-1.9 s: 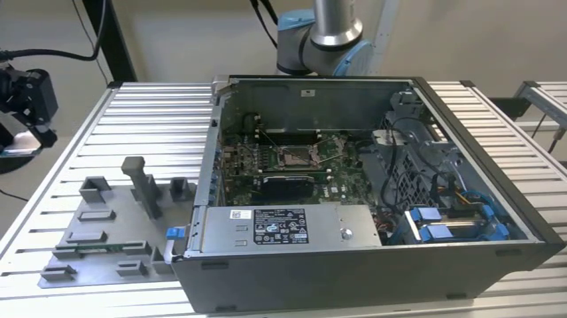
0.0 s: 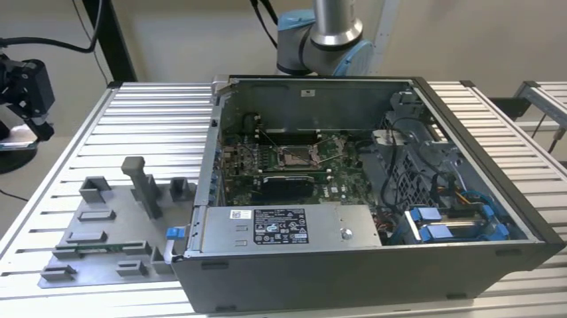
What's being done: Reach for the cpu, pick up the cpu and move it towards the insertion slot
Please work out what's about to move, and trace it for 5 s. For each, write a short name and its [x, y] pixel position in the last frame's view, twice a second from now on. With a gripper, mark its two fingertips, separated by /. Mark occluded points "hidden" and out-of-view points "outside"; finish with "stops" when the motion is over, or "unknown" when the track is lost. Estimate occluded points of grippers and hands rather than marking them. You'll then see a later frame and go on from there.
square silver CPU chip: [19, 138] [29, 137] [43, 137] [60, 136] [77, 136] [92, 135] [108, 135] [123, 135] [137, 134] [149, 133] [164, 133]
black two-finger gripper: [2, 138]/[46, 136] [12, 137]/[56, 136] [26, 137]/[69, 135] [43, 137]/[86, 135] [60, 137]/[102, 135] [75, 137]/[116, 135] [90, 136]/[131, 135] [105, 136]/[145, 134] [119, 136]/[159, 134] [131, 136]/[170, 134] [146, 135]/[185, 134]

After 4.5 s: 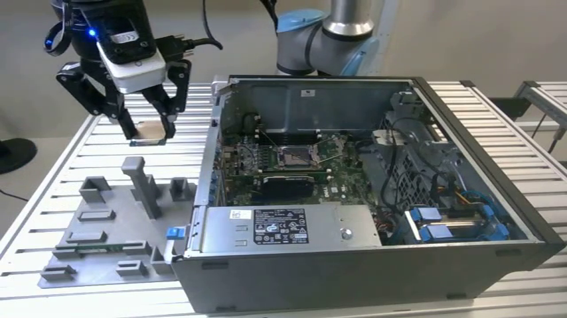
square silver CPU chip: [149, 133] [164, 133] [179, 132] [192, 132] [205, 132] [218, 132] [233, 131] [245, 131] [258, 130] [271, 130] [283, 130]
black two-finger gripper: [131, 136]/[170, 134] [146, 135]/[185, 134] [160, 135]/[199, 134] [173, 135]/[212, 134] [186, 135]/[225, 134] [198, 134]/[237, 133] [214, 134]/[252, 133] [226, 133]/[265, 133] [239, 133]/[278, 133] [251, 133]/[290, 132] [264, 133]/[302, 132]

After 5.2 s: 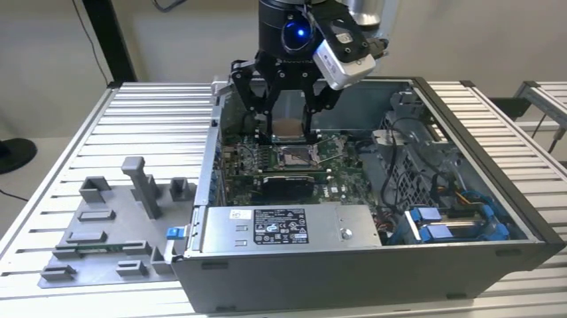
square silver CPU chip: [288, 130] [298, 129] [311, 129] [319, 128] [324, 128] [325, 128] [329, 128] [336, 127] [339, 125] [338, 122] [337, 118]
black two-finger gripper: [268, 133]/[307, 132] [279, 132]/[317, 131] [292, 132]/[329, 131] [301, 131]/[337, 130] [306, 131]/[342, 130] [306, 131]/[343, 130] [311, 131]/[347, 130] [318, 131]/[354, 130] [320, 129]/[356, 128] [320, 125]/[355, 124] [319, 122]/[354, 121]

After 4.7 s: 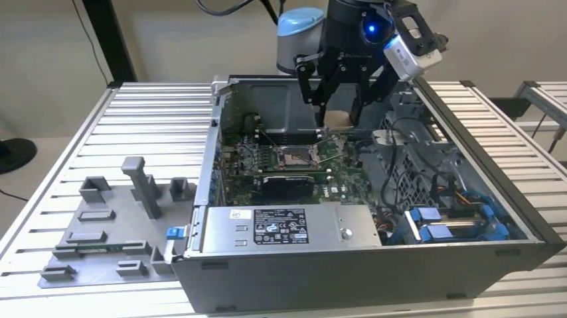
square silver CPU chip: [338, 120] [337, 117] [336, 115] [336, 114] [335, 112] [335, 109] [334, 106] [333, 102] [332, 99] [330, 95] [329, 93]
black two-finger gripper: [320, 124]/[354, 123] [319, 121]/[353, 120] [319, 119]/[352, 118] [319, 117]/[352, 117] [319, 115]/[351, 114] [318, 113]/[350, 112] [318, 109]/[349, 108] [317, 105]/[347, 105] [316, 102]/[346, 101] [315, 98]/[345, 98] [314, 95]/[343, 95]

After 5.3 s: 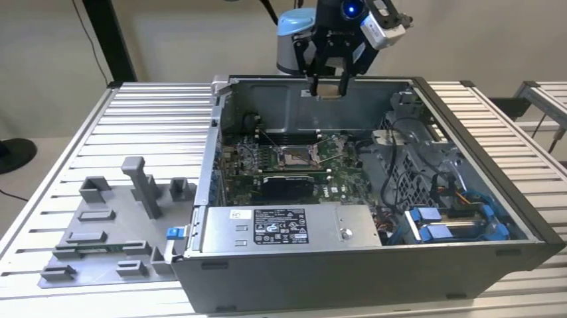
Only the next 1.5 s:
square silver CPU chip: [329, 91] [322, 91] [315, 90] [307, 90]
black two-finger gripper: [314, 94]/[342, 94] [307, 93]/[335, 93] [299, 93]/[328, 93] [292, 93]/[322, 93]

